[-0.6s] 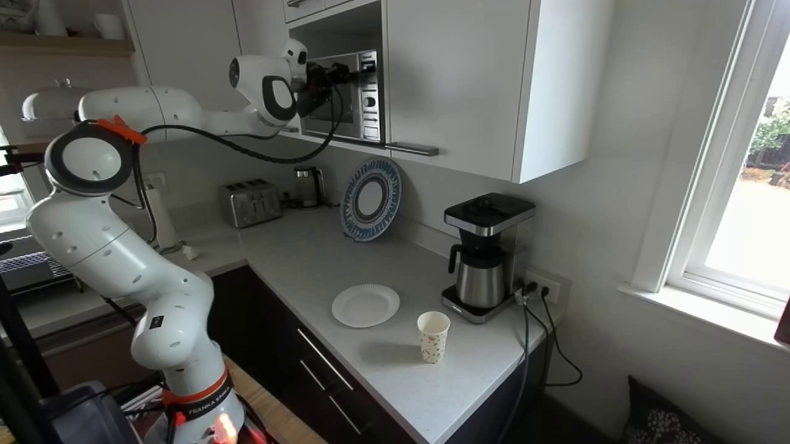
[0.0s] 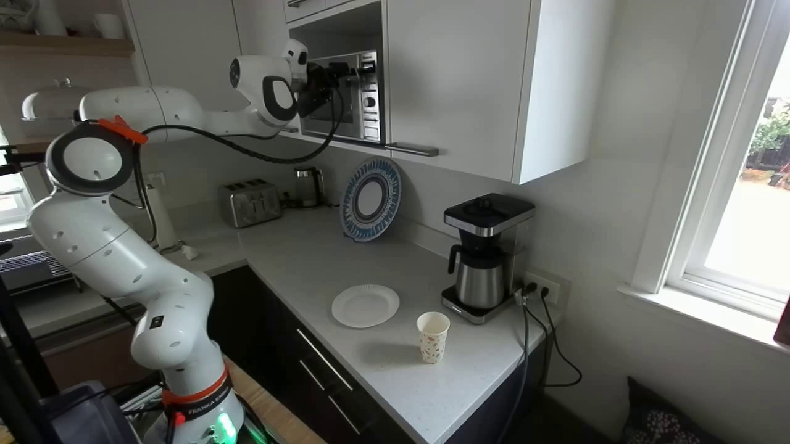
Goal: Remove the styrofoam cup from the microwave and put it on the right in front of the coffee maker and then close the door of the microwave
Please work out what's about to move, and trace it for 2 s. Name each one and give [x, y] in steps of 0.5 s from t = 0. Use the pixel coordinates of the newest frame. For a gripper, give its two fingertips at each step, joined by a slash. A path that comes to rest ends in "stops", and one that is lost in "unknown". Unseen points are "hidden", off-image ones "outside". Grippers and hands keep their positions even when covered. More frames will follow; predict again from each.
gripper: [354, 72]/[339, 84] [347, 79]/[331, 89] [331, 87]/[313, 96] [302, 104]/[282, 110] [280, 105]/[261, 113]

